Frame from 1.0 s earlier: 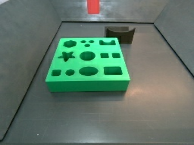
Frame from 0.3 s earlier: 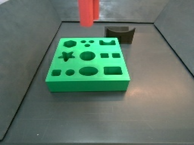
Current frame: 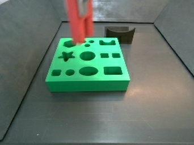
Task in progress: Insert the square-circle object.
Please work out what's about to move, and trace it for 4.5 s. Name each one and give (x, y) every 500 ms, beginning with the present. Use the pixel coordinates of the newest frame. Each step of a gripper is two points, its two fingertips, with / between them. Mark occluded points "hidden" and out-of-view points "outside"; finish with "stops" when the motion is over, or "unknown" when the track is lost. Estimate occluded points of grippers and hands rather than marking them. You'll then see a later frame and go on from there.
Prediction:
red square-circle peg: (80, 17) (60, 36) (62, 37) (59, 44) (56, 52) (57, 57) (58, 61) (58, 64) (57, 66) (56, 68)
green board with shaped holes: (88, 64) (88, 64) (88, 64) (88, 64) (88, 64) (87, 64) (86, 65) (86, 65) (85, 65) (83, 66)
white robot gripper: (83, 15)/(73, 13) (61, 40)/(52, 36) (58, 41)/(58, 35) (53, 49)/(54, 43) (48, 56)/(51, 51) (48, 61)/(51, 55) (49, 64)/(53, 59) (49, 67)/(53, 61) (49, 69)/(53, 63) (48, 72)/(51, 65)

